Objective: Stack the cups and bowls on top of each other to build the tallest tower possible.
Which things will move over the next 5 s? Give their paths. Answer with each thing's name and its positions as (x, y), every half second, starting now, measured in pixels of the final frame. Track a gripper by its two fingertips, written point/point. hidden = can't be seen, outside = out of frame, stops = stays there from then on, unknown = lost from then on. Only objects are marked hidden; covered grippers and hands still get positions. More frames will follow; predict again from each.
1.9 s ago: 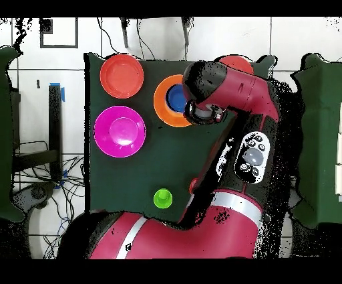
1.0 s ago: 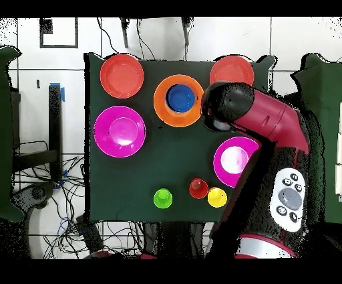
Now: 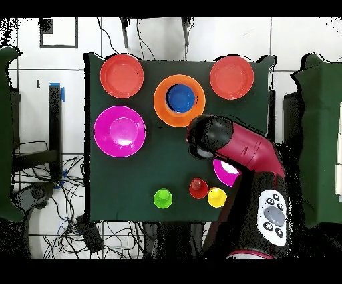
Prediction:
gripper: (199, 140)/(210, 144) (192, 149)/(203, 152) (189, 155)/(199, 159) (184, 167)/(194, 171) (180, 179)/(190, 183) (185, 184)/(194, 188) (190, 188)/(199, 191) (189, 190)/(199, 193) (187, 195)/(193, 196) (190, 196)/(190, 196) (189, 194)/(189, 194)

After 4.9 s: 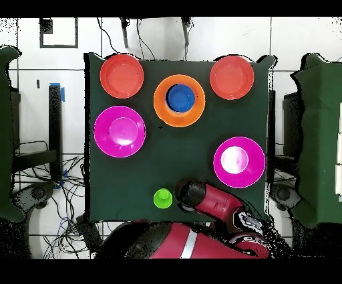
red cup: hidden hidden (202, 170) (206, 159) (210, 147) (213, 137) (214, 126) (209, 119) (198, 117) (186, 116) (184, 108)
gripper: (190, 195)/(190, 195) (186, 188)/(186, 188) (192, 170)/(192, 170) (198, 154)/(198, 154) (202, 143)/(202, 143) (205, 134)/(205, 134) (207, 121)/(207, 121) (201, 116)/(201, 116) (190, 114)/(190, 114) (178, 114)/(178, 114) (176, 111)/(176, 111)

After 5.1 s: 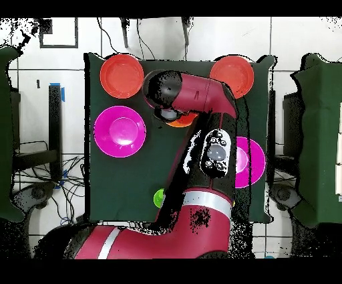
red cup: (183, 107) (183, 107) (183, 107) (184, 108) (184, 107) (184, 104) (184, 102) (182, 101) (180, 101) stops
gripper: (176, 111)/(176, 111) (176, 112)/(176, 112) (176, 112)/(176, 112) (176, 114)/(176, 114) (176, 110)/(176, 110) (176, 103)/(176, 103) (176, 98)/(176, 98) (174, 100)/(174, 100) (171, 101)/(171, 101) stops

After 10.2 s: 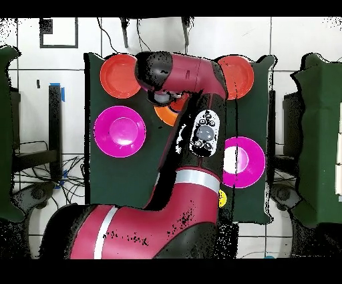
gripper: (170, 98)/(170, 98) (168, 98)/(171, 98) (164, 97)/(175, 98) (166, 97)/(177, 98) (165, 96)/(177, 97) (168, 92)/(180, 93) (169, 96)/(181, 97) (178, 105)/(190, 108) (195, 111)/(206, 114) stops

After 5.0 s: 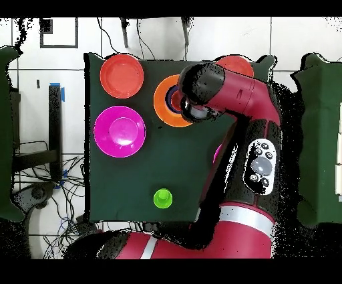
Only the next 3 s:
gripper: (194, 111)/(206, 114) (190, 111)/(202, 114) (176, 110)/(188, 112) (166, 111)/(177, 112) (162, 109)/(173, 111) (153, 108)/(164, 111) (143, 110)/(154, 113)

